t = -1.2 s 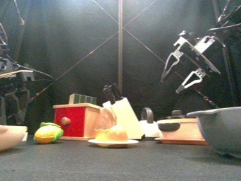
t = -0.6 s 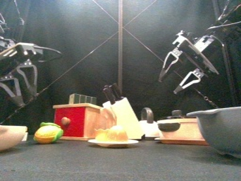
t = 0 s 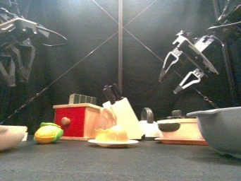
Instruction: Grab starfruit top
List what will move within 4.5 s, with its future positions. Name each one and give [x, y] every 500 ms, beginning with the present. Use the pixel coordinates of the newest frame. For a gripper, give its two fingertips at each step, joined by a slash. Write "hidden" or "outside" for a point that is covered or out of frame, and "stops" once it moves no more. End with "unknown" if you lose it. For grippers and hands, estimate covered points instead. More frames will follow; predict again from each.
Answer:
green toy starfruit top: hidden hidden hidden hidden hidden hidden hidden hidden [3, 120] [9, 107]
left gripper: [24, 82]/[12, 87] [2, 87]/[0, 85] outside outside outside outside outside outside [1, 115]/[0, 120] [10, 104]/[8, 109]
right gripper: [160, 82]/[174, 93] [160, 82]/[174, 94] [157, 81]/[171, 94] [157, 85]/[171, 96] [159, 87]/[172, 99] [160, 89]/[173, 99] [160, 90]/[174, 100] [160, 91]/[174, 101] stops

